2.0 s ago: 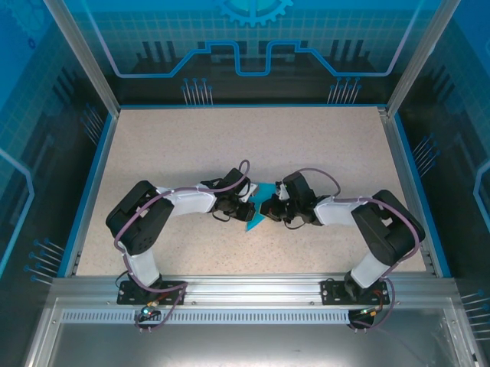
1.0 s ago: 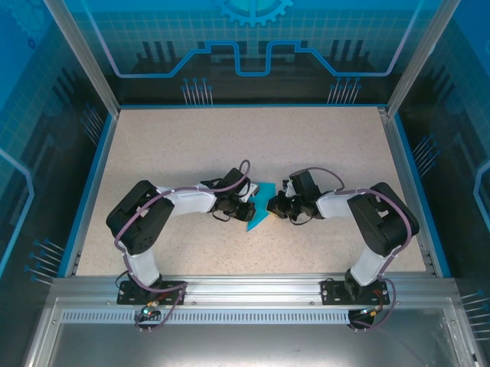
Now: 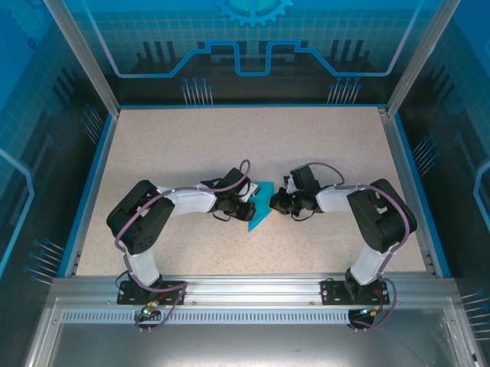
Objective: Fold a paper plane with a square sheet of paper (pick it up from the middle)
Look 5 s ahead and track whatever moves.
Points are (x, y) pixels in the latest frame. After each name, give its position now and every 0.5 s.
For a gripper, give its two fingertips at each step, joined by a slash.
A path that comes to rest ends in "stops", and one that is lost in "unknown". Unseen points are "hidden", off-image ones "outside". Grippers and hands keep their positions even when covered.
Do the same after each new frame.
robot's right gripper: (269, 206)/(270, 207) (261, 212)/(261, 212) (259, 218)/(259, 218) (254, 222)/(255, 222) (255, 224)/(255, 224) (251, 227)/(251, 227) (249, 226)/(250, 226) (249, 230)/(250, 230) (261, 214)/(261, 214) (267, 206)/(267, 207) (269, 207)/(269, 207)

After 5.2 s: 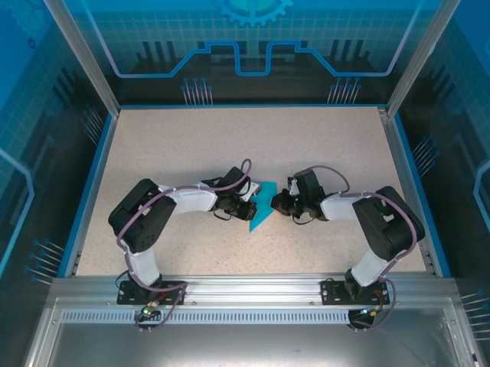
robot's left gripper: (252, 215)/(253, 216) (252, 215)/(253, 216) (249, 214)/(256, 217) (248, 207)/(253, 209) (250, 213)/(252, 214) (249, 215)/(252, 216) (245, 212)/(253, 215) (244, 216)/(255, 219) (243, 216)/(254, 220) (234, 210)/(246, 214) (228, 208)/(241, 211)
robot's right gripper: (270, 205)/(271, 206) (273, 204)/(273, 204) (276, 199)/(278, 200) (276, 204)/(280, 207) (270, 208)/(275, 212) (261, 203)/(266, 206) (260, 205)/(263, 207) (259, 208)/(260, 209) (256, 206)/(257, 206) (251, 205)/(251, 206) (249, 196)/(250, 197)

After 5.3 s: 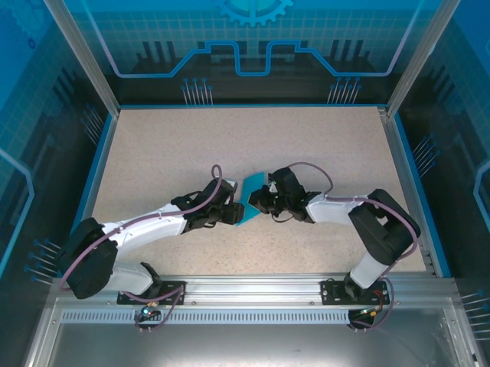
robot's left gripper: (227, 208)/(240, 211) (225, 208)/(237, 210) (226, 210)/(238, 212) (228, 211)/(239, 212) (230, 211)/(242, 212) (232, 212)/(244, 213) (237, 214)/(249, 216) (244, 217)/(257, 222) (241, 215)/(255, 220) (242, 216)/(252, 221) (240, 215)/(250, 219)
robot's right gripper: (249, 201)/(250, 202) (252, 204)/(258, 207) (251, 202)/(257, 205) (250, 203)/(257, 207) (250, 203)/(257, 207) (250, 207)/(257, 210) (250, 204)/(257, 207) stops

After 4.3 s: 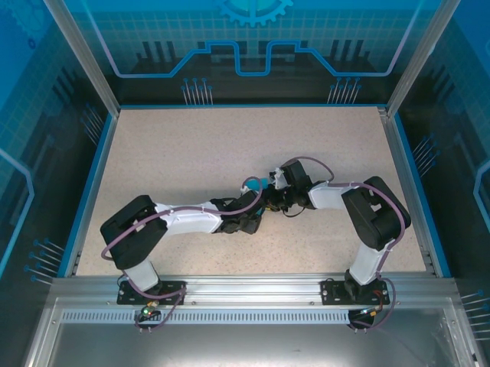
robot's left gripper: (241, 216)/(254, 221) (242, 216)/(251, 219) (240, 216)/(248, 219) (241, 217)/(245, 218) (235, 215)/(245, 219) (236, 212)/(246, 218) (236, 211)/(245, 217) (236, 212)/(242, 215) stops
robot's right gripper: (255, 203)/(257, 205) (255, 203)/(257, 204) (254, 202)/(255, 202) (254, 202)/(255, 202) (255, 202)/(256, 202) (255, 201)/(255, 202) (255, 201)/(255, 201) (254, 201)/(255, 201) (254, 200)/(255, 201) (261, 189)/(267, 193) (260, 196)/(265, 198)

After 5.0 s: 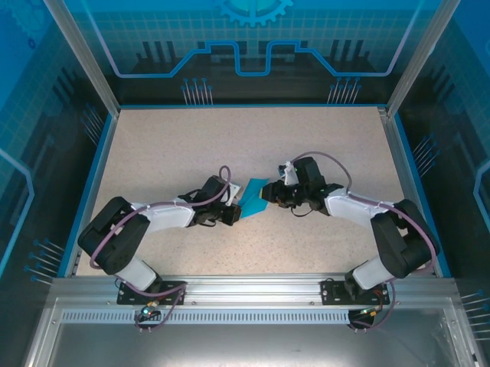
robot's right gripper: (260, 196)/(265, 198) (247, 200)/(249, 201) (244, 196)/(246, 197) (248, 197)/(250, 198) (250, 198)/(252, 199) (245, 193)/(248, 195) (247, 195)/(250, 196) (250, 196)/(254, 197) (251, 193)/(260, 197) (246, 189)/(249, 191) (245, 191)/(248, 192)

